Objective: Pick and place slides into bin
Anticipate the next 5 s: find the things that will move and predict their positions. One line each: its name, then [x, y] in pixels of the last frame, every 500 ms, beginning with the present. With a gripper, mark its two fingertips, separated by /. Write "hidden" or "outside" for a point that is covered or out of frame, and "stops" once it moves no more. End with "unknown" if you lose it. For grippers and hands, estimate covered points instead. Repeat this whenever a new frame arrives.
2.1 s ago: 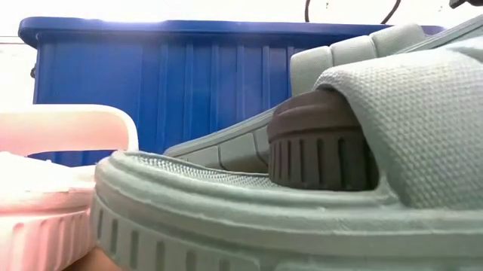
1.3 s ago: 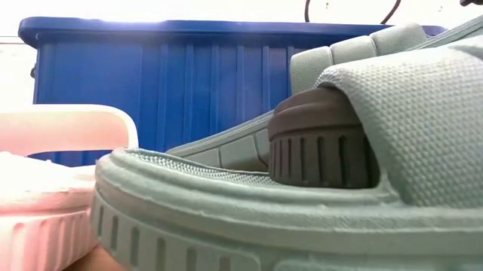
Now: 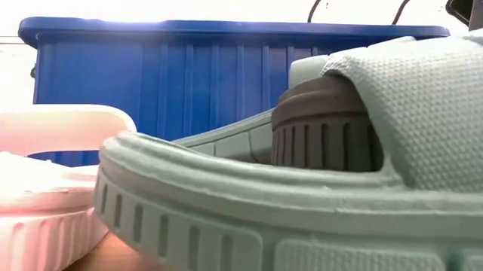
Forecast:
green slide: [334, 105] [327, 87] [321, 69] [315, 54] hidden hidden [224, 2] hidden hidden hidden hidden
green slide: [318, 178] [317, 184] [315, 189] [313, 195] stops
black slide: [358, 124] [360, 130] [362, 137] [363, 142] stops
pink slide: [55, 187] [52, 183] [49, 180] stops
black robot gripper: outside outside outside outside outside outside outside outside outside [262, 53]/[275, 53] [261, 75]/[274, 75]

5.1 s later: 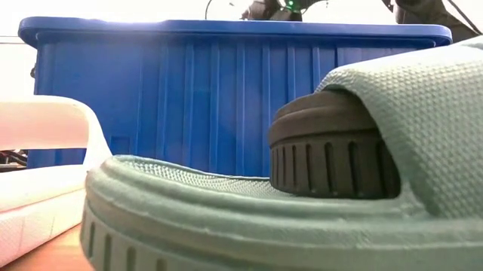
black robot gripper: [260, 79]/[273, 79] [260, 96]/[273, 96] [261, 111]/[274, 111] [265, 120]/[278, 120] [270, 129]/[283, 129] [278, 134]/[292, 134] [287, 139]/[302, 139] [294, 143]/[309, 143] stops

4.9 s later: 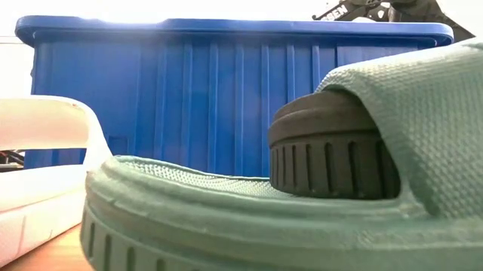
black robot gripper: [294, 143]/[309, 143] [290, 143]/[314, 143] [287, 142]/[317, 142] [283, 132]/[313, 132] [273, 107]/[303, 107] [263, 83]/[293, 83] [257, 68]/[287, 68] outside outside [177, 21]/[202, 0] [185, 64]/[210, 0]

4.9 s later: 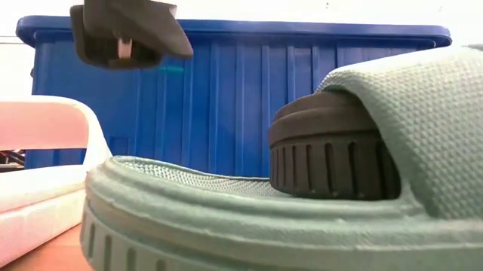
green slide: [312, 198] [312, 198] [314, 198] [319, 198] [323, 198] [323, 198] [323, 198] [323, 198] [323, 198] [324, 145] [324, 92]
black robot gripper: [186, 56]/[211, 0] [171, 103]/[199, 23] [159, 140]/[196, 62] [174, 147]/[221, 75] [186, 157]/[243, 92] [187, 179]/[253, 127] [188, 190]/[253, 150] [190, 193]/[245, 165] [192, 196]/[238, 179] [159, 119]/[193, 99] [127, 42]/[149, 20]

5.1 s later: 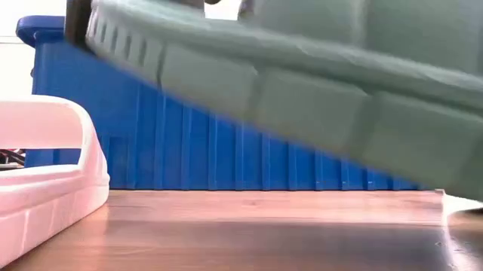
green slide: [325, 81] [282, 97] [213, 155] [195, 173] [195, 172] [196, 172] [200, 172] [205, 163] [212, 145] [219, 126] [211, 116]
black slide: hidden [370, 102] [290, 125] [262, 130] [261, 128] [263, 129] [267, 129] [275, 126] [290, 124] [304, 122] [301, 121]
pink slide: [45, 178] [45, 178] [29, 180] [24, 181] [24, 181] [24, 179] [24, 178] [24, 178] stops
black robot gripper: [121, 26]/[140, 4] outside outside outside [98, 87]/[116, 82] [77, 135]/[107, 116] [80, 163]/[111, 145] [89, 153]/[119, 138] [111, 113]/[138, 100] [134, 73]/[158, 61] [147, 49]/[169, 38]

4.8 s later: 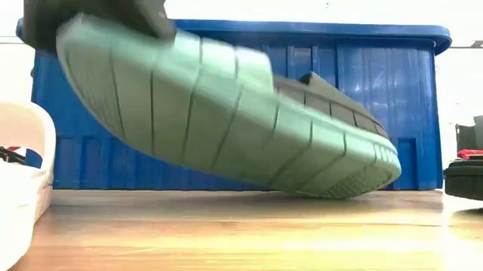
green slide: [223, 114] [192, 119] [162, 124] [132, 129] [132, 129] [132, 129] [132, 129] [131, 131] [136, 127] [136, 117] [83, 90]
black slide: [313, 120] [283, 123] [253, 125] [223, 128] [223, 128] [223, 128] [223, 128] [224, 129] [227, 127] [225, 123] [229, 128]
pink slide: [23, 181] [17, 179] [11, 178] [5, 177] [5, 177] [5, 177] [5, 177] [5, 177] [3, 176] hidden hidden
black robot gripper: [147, 49]/[169, 38] outside outside outside outside [0, 30]/[43, 14] [0, 56]/[11, 39] [0, 64]/[11, 45] [0, 60]/[4, 47] [0, 26]/[0, 11] outside

